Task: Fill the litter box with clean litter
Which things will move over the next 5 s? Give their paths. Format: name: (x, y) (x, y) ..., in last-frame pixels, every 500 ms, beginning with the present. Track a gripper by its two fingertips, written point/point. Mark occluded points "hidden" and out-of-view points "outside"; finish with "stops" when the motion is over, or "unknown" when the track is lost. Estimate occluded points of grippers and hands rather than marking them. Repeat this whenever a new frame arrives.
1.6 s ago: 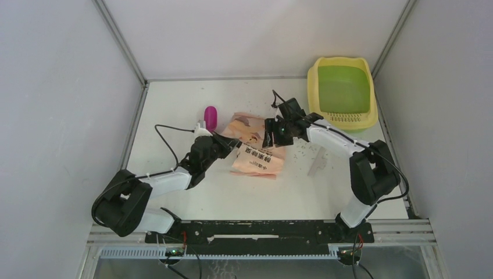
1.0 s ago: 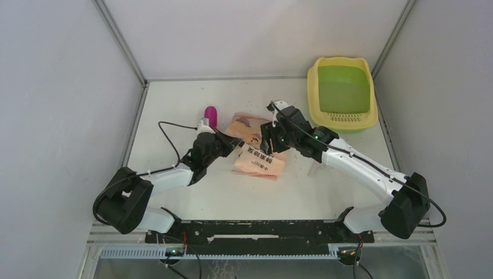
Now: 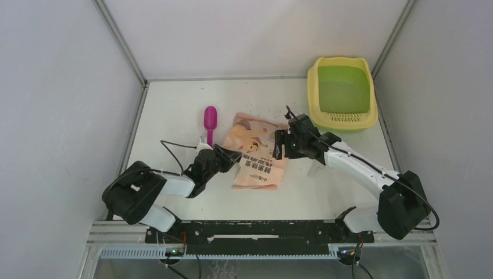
pink litter bag: (257, 151) (258, 150) (258, 149) (257, 145) (256, 142) (256, 139) (255, 142) (255, 143) (257, 137) (260, 132) (265, 138)
robot's left gripper: (238, 156)/(241, 152) (240, 155)/(242, 151) (240, 151)/(242, 146) (242, 144)/(243, 142) (241, 140)/(241, 140) (242, 122)/(242, 122) (240, 127)/(240, 127) (244, 123)/(244, 123) (249, 123)/(249, 123) (242, 118)/(242, 118) (250, 133)/(250, 133)
robot's right gripper: (274, 155)/(290, 154) (274, 160)/(289, 159) (273, 160)/(287, 159) (274, 161)/(288, 161) (278, 161)/(294, 161) (279, 153)/(294, 161) (274, 141)/(284, 154) (274, 147)/(280, 159) (278, 147)/(278, 147) (279, 119)/(280, 119) (280, 124)/(280, 124)

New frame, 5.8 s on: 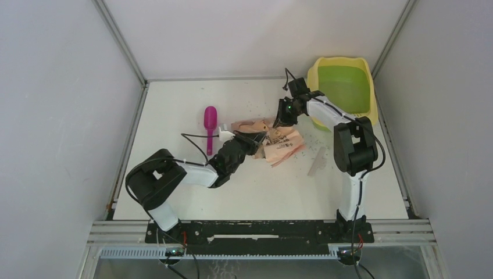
pink litter bag: (271, 139) (272, 139) (271, 140) (269, 144) (270, 144) (273, 143) (278, 139) (281, 141) (278, 147) stops
robot's left gripper: (265, 132)/(265, 132) (269, 138)/(270, 135) (270, 138)/(275, 134) (243, 143)/(246, 141) (235, 163)/(235, 163) (248, 151)/(248, 151) (257, 158)/(257, 158) (249, 144)/(255, 143) (216, 138)/(226, 134) (197, 127)/(208, 122) (196, 116)/(206, 112)
robot's right gripper: (274, 127)/(275, 128) (269, 125)/(275, 126) (272, 123)/(282, 125) (273, 129)/(283, 132) (273, 129)/(283, 131) (273, 127)/(282, 129) (265, 118)/(274, 120) (278, 110)/(295, 114) (287, 107)/(304, 110) (291, 142)/(308, 144) (294, 151)/(311, 152)

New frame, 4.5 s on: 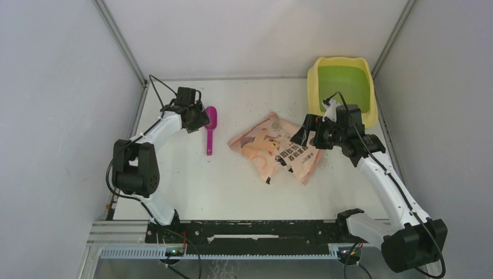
magenta scoop: (210, 127) (210, 127) (208, 127) (213, 132) (232, 133) (250, 150) (256, 153) (261, 156) (263, 155) (276, 148) (284, 169)
robot's left gripper: (198, 129)/(208, 123) (196, 116)/(206, 112) (202, 127)/(206, 125) (209, 133)/(209, 133) (229, 131)/(229, 131) (245, 154)/(245, 154) (253, 158)/(253, 158) (255, 160)/(255, 160) (256, 160)/(257, 158) (250, 150)/(255, 139) (217, 118)/(226, 108)
robot's right gripper: (291, 140)/(308, 142) (294, 150)/(311, 152) (294, 156)/(311, 157) (294, 156)/(310, 156) (287, 153)/(298, 154) (276, 161)/(282, 160) (267, 165)/(274, 164) (266, 165)/(272, 166) (268, 163)/(272, 163) (287, 151)/(290, 151) (295, 173)/(297, 174)

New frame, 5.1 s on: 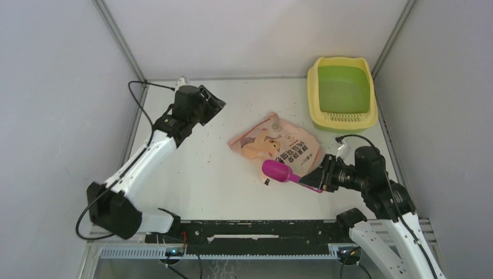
pink litter bag: (277, 148) (277, 148) (277, 148) (277, 147) (276, 146) (274, 145) (274, 140) (275, 138) (276, 137) stops
magenta scoop: (287, 174) (292, 180) (296, 184) (293, 183) (292, 181) (291, 178) (292, 168) (294, 163) (297, 159) stops
robot's left gripper: (214, 112)/(223, 103) (221, 111)/(230, 105) (222, 115)/(231, 109) (223, 115)/(231, 109) (224, 115)/(233, 109) (224, 118)/(233, 113) (224, 119)/(232, 114) (226, 121)/(234, 116) stops
robot's right gripper: (299, 180)/(301, 180) (303, 194)/(306, 196) (302, 186)/(305, 189) (300, 187)/(302, 189) (299, 189)/(301, 192) (300, 180)/(301, 183) (300, 171)/(300, 173) (303, 162)/(303, 164) (301, 156)/(302, 159) (306, 163)/(308, 166) (299, 156)/(300, 159)

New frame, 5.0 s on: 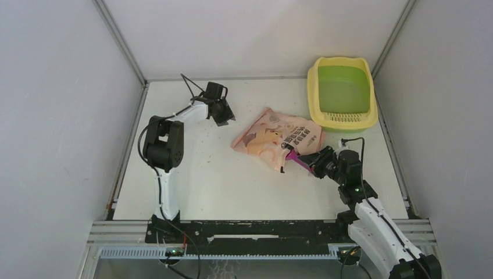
pink litter bag: (279, 138) (277, 136) (271, 133) (267, 131) (262, 131) (260, 131) stops
magenta scoop: (296, 158) (290, 151) (281, 146) (272, 142) (262, 141) (259, 144) (259, 146) (264, 151) (268, 155) stops
robot's left gripper: (228, 123)/(234, 119) (235, 117)/(240, 114) (241, 124)/(243, 123) (244, 129)/(244, 129) (244, 128)/(245, 128) (254, 133)/(254, 133) (242, 133)/(242, 133) (239, 129)/(239, 128) stops
robot's right gripper: (298, 157)/(300, 160) (293, 146)/(295, 149) (283, 144)/(286, 146) (277, 143)/(279, 144) (265, 143)/(267, 145) (260, 143)/(262, 145) (262, 144)/(262, 144) (270, 156)/(270, 156) (275, 162)/(275, 162) (272, 156)/(273, 158) (275, 165)/(279, 167)

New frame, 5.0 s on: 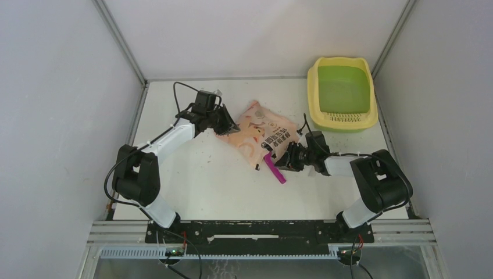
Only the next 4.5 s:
magenta scoop: (267, 158) (268, 158) (268, 159) (269, 158) (270, 158) (270, 155) (273, 157) (275, 162) stops
robot's left gripper: (239, 130)/(239, 130) (238, 132)/(239, 132) (239, 133)/(239, 133) (239, 133)/(239, 133) (239, 133)/(239, 132) (238, 131)/(238, 131) (239, 132)/(239, 132) (244, 136)/(244, 136) (267, 141)/(267, 141) (267, 150)/(267, 150)

